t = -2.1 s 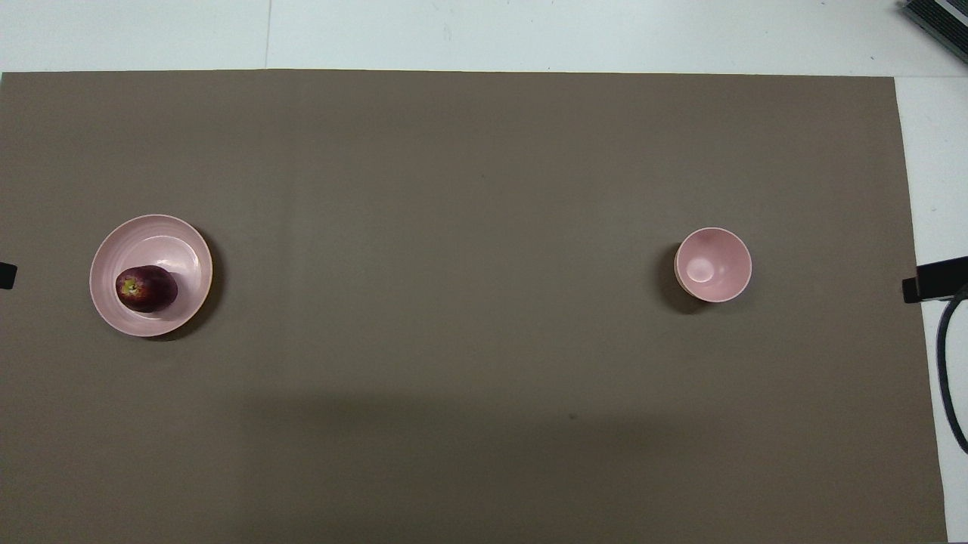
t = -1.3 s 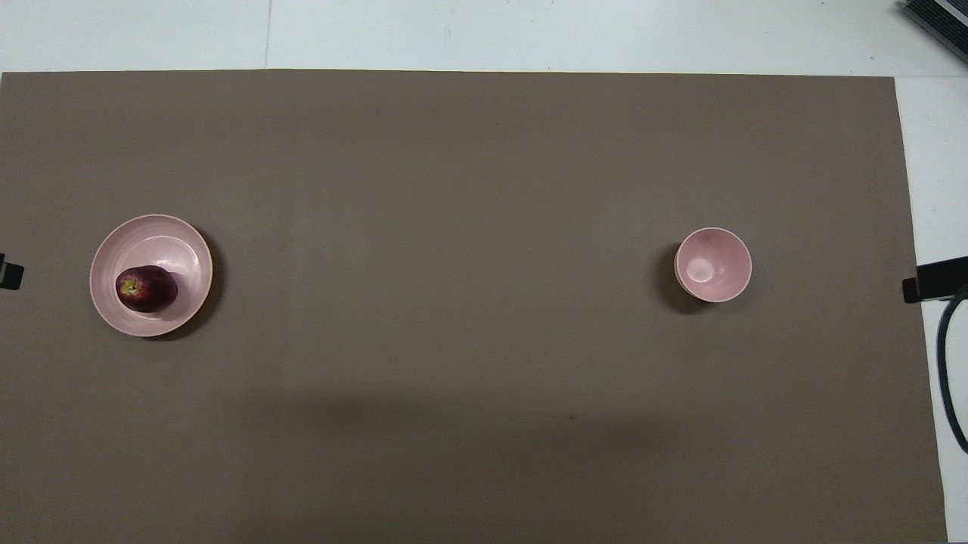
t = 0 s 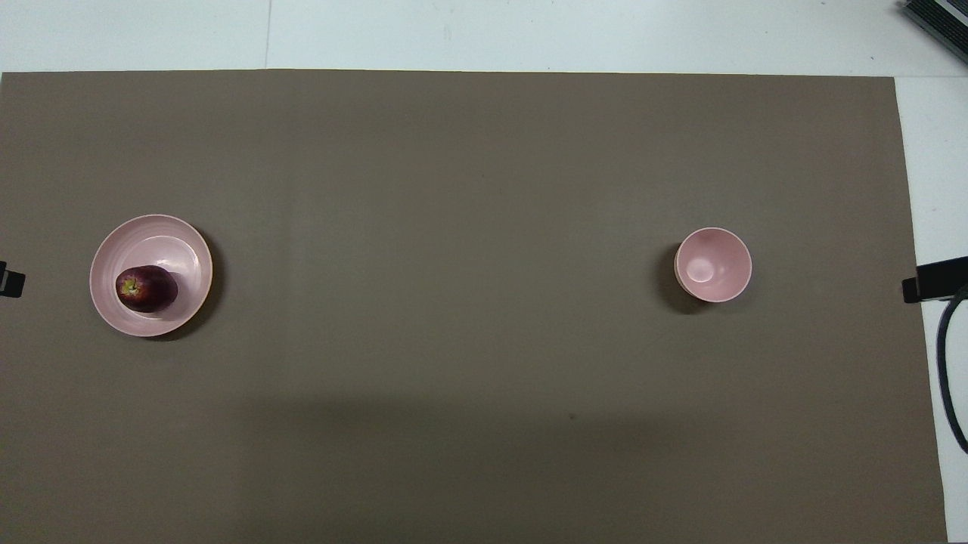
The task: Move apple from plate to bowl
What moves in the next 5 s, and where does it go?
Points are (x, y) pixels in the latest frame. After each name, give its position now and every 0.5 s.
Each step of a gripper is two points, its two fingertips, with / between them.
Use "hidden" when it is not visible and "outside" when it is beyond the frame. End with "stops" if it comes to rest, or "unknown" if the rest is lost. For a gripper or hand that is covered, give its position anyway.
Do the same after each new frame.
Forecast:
dark red apple: (147, 289) (147, 289) (147, 289) (147, 289) (147, 289) (147, 289) (146, 288) (142, 286) (195, 290) (313, 299) (407, 294)
robot's left gripper: (9, 284)/outside (39, 278)/outside (81, 273)/(4, 271) (113, 275)/(44, 276) (141, 272)/(79, 273) (158, 276)/(100, 277) (161, 280)/(112, 281) (152, 276)/(108, 276) (193, 283)/(148, 280) (332, 294)/(291, 295) (420, 281)/(382, 288)
robot's right gripper: outside/(911, 291) outside/(911, 291) outside/(911, 291) outside/(911, 291) outside/(911, 291) outside/(911, 291) outside/(911, 291) outside/(911, 291) outside/(914, 291) outside/(899, 289) (806, 289)/(730, 267)

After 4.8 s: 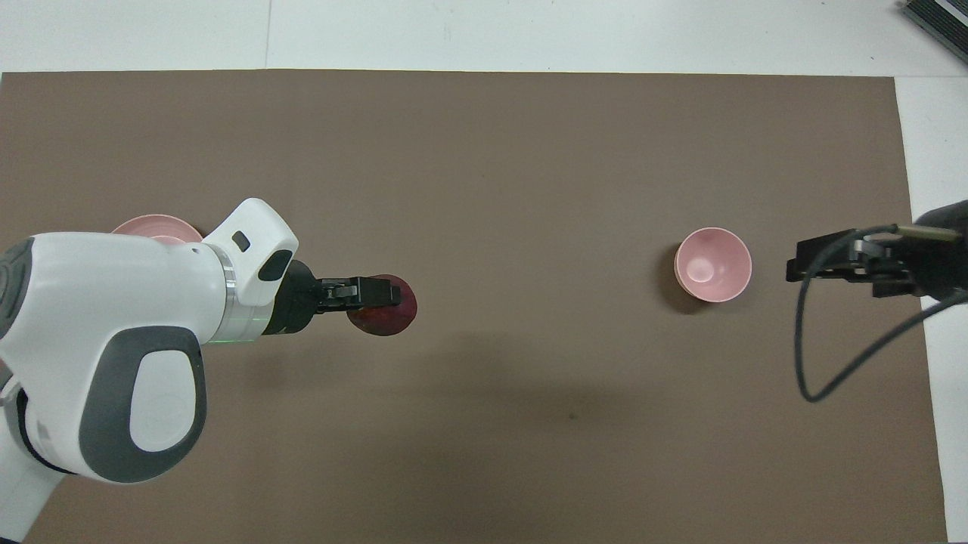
dark red apple: (381, 305) (450, 276) (488, 269) (506, 269) (510, 273) (513, 276) (516, 280) (568, 268) (620, 256) (681, 234) (709, 228)
robot's left gripper: (393, 293)/(354, 298) (460, 261)/(422, 272) (496, 255)/(459, 269) (514, 254)/(476, 269) (522, 260)/(484, 275) (524, 261)/(485, 276) (526, 264)/(488, 279) (541, 263)/(502, 278) (529, 245)/(477, 268) (501, 271)/(449, 291) (386, 305)/(325, 313)
robot's right gripper: (877, 286)/(796, 272) (723, 302)/(659, 263) (619, 298)/(589, 226) (555, 311)/(526, 238) (543, 310)/(514, 239) (533, 314)/(503, 244) (529, 306)/(502, 250) (547, 301)/(515, 247) (636, 273)/(599, 230) (708, 231)/(657, 225) (727, 216)/(680, 224)

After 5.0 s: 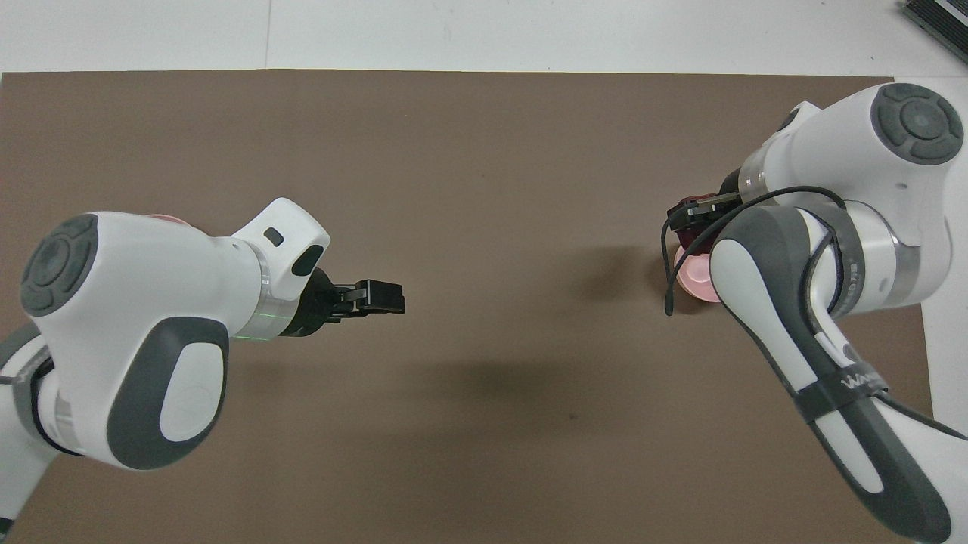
dark red apple: (708, 227) (719, 244) (719, 254) (715, 260) (710, 262) stops
robot's left gripper: (397, 303)/(338, 312) (302, 280)/(237, 286) (210, 250)/(135, 251) (79, 260)/outside (43, 275)/outside (43, 279)/outside (47, 280)/outside stops
robot's right gripper: (724, 215)/(677, 223) (741, 233)/(698, 244) (737, 246)/(695, 256) (733, 249)/(692, 259) (728, 247)/(687, 257) (730, 248)/(682, 260) (741, 229)/(689, 242) (793, 214)/(730, 223) (887, 232)/(808, 236) outside/(911, 263) outside/(944, 299)

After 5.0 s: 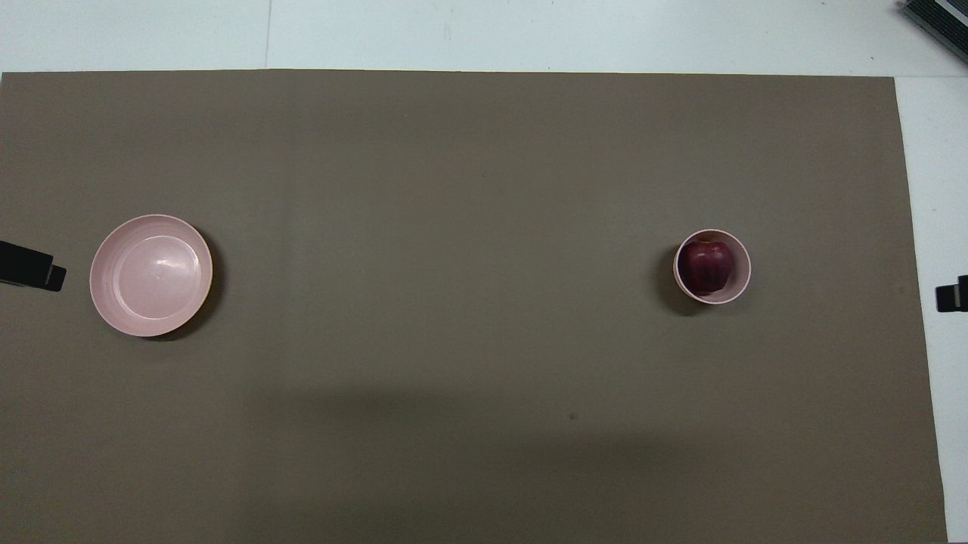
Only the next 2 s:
robot's right gripper: outside/(942, 300) outside/(926, 305) outside/(923, 302) outside/(909, 301) outside/(907, 302)

